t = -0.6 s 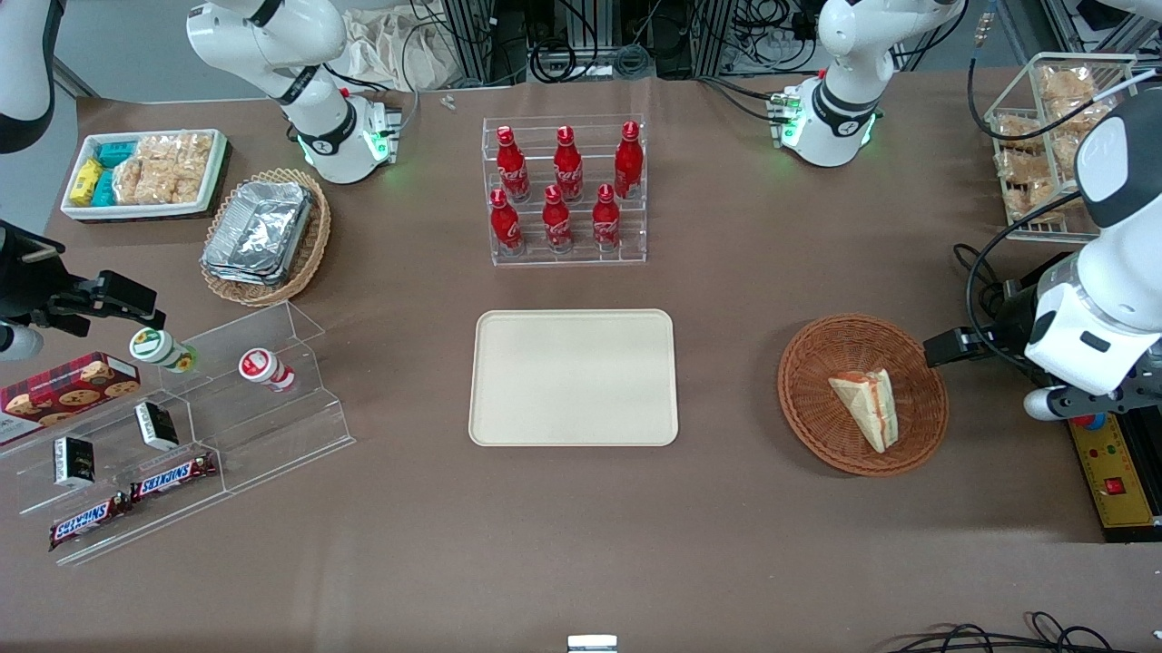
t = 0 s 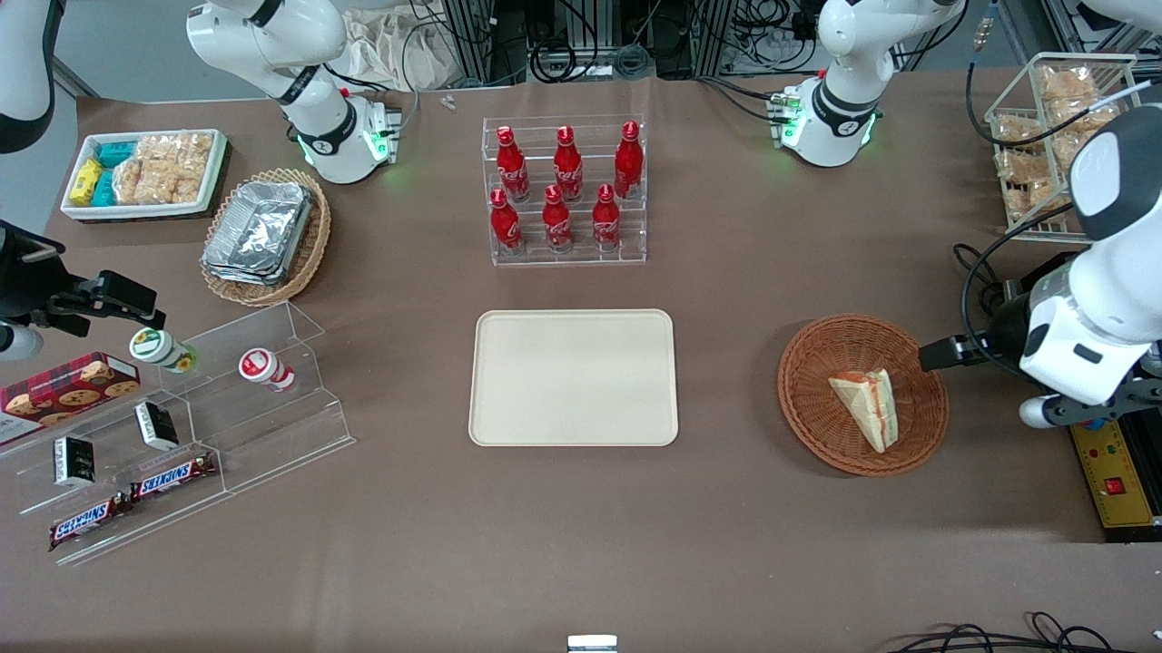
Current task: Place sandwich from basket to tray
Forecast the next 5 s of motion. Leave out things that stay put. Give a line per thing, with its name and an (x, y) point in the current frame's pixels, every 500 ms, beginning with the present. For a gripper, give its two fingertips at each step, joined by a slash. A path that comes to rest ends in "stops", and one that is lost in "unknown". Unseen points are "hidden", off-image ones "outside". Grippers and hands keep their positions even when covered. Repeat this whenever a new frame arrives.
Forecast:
triangular sandwich: (868, 404) (868, 404) (868, 404) (868, 404) (868, 404) (868, 404) (896, 415) (839, 401) (733, 403) (658, 398) (637, 388)
gripper: (928, 375)/(992, 362) (879, 394)/(933, 375) (873, 402)/(920, 380) (864, 411)/(908, 387) (856, 408)/(899, 383) (855, 407)/(881, 389) (887, 414)/(901, 403) (856, 401)/(866, 394) (717, 389)/(728, 386) (647, 383)/(658, 382) (632, 371)/(642, 371)

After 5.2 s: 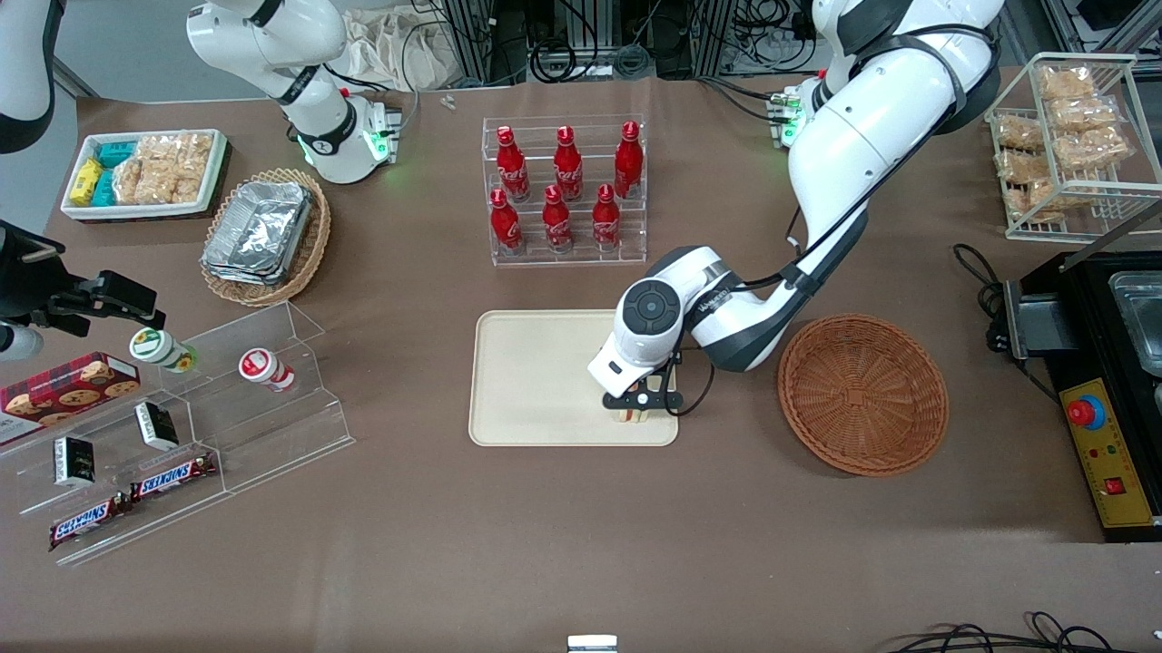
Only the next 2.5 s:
gripper: (630, 372)/(646, 372) (645, 387)/(696, 381) (754, 407)/(812, 388) (859, 407)/(916, 380) (925, 361)/(985, 342) (973, 310)/(1040, 305)

